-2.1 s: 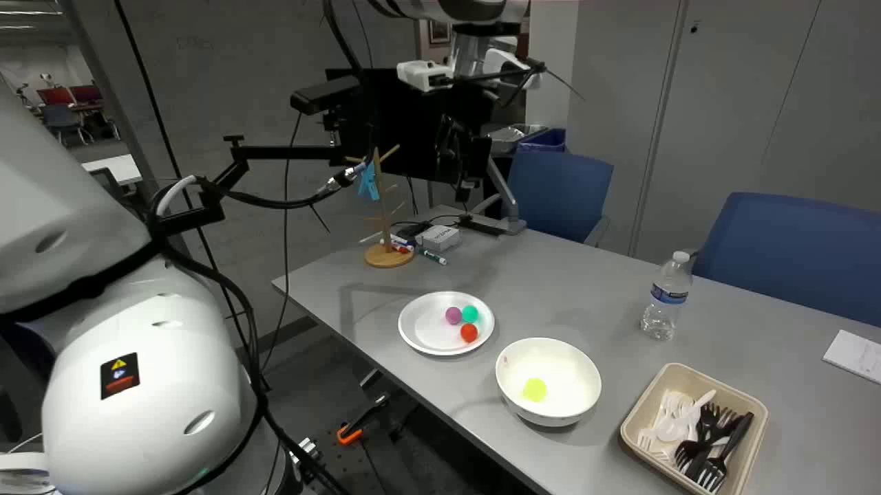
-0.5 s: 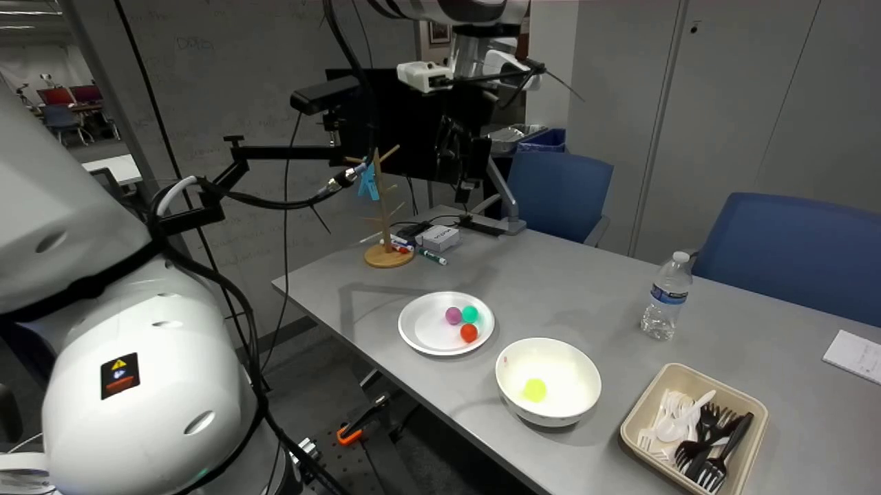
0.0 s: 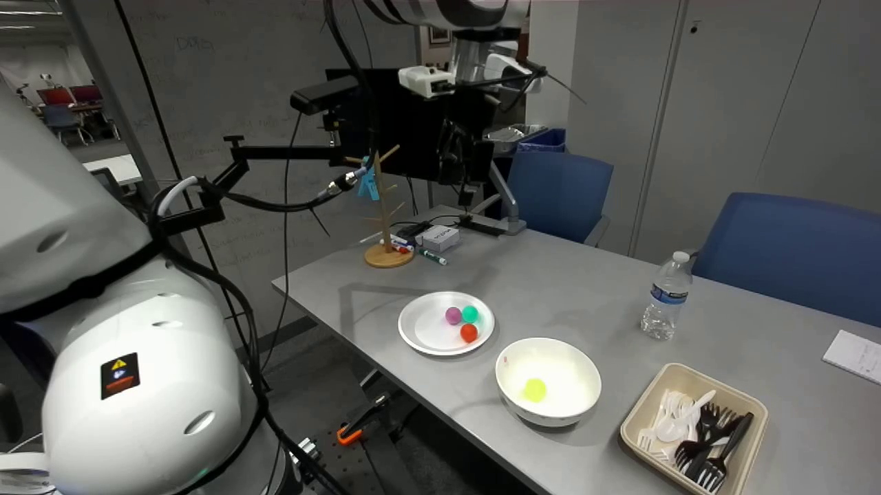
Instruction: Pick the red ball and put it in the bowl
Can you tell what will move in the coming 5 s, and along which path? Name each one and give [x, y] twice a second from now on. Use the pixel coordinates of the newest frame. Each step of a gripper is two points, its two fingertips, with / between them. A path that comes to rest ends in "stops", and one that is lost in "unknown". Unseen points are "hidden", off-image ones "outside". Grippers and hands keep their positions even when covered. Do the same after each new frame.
gripper: [465, 205]/[447, 186] [482, 217]/[462, 197] [489, 239]/[467, 219] [489, 255]/[467, 234] [492, 260]/[469, 241] [494, 282]/[467, 266] [487, 294]/[458, 280] [484, 305]/[453, 293] [484, 307]/[453, 296] [483, 320]/[451, 310] [483, 324]/[450, 318]

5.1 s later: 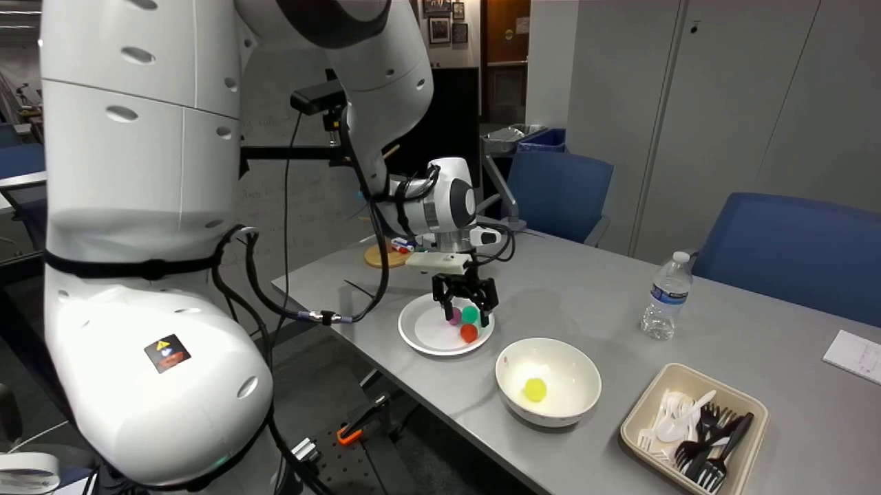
red ball: [469, 333] [469, 333] [470, 333] [475, 332] [475, 323] [476, 315] [484, 306] [507, 306] [513, 309] [516, 312] [526, 324]
gripper: [484, 324]/[451, 318] [492, 326]/[459, 322] [492, 329]/[460, 325] [483, 335]/[467, 333] [483, 335]/[468, 333] [481, 322]/[466, 320] [490, 311]/[475, 307] [516, 311]/[501, 307] [523, 315]/[508, 309] [523, 317]/[508, 311] [533, 332]/[519, 324]

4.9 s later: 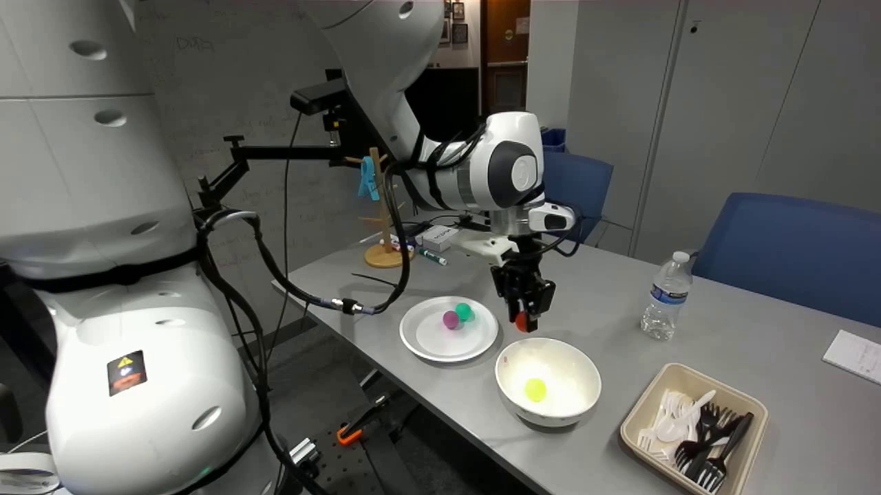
red ball: [524, 322] [533, 342] [540, 362] [544, 374] [553, 384] [560, 393] stops
gripper: [532, 329]/[517, 321] [540, 351]/[526, 340] [546, 371]/[532, 359] [548, 385]/[535, 371] [545, 389]/[533, 374] [550, 393]/[526, 362] [553, 389]/[529, 358] [564, 381]/[539, 350] stops

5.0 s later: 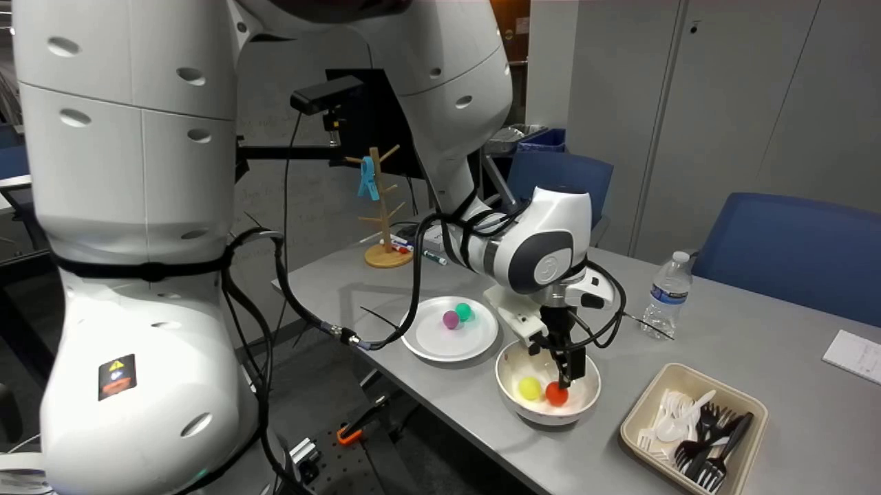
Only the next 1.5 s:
gripper: [563, 385]/[535, 355] [567, 381]/[538, 350] [569, 375]/[539, 345] [586, 365]/[554, 336]

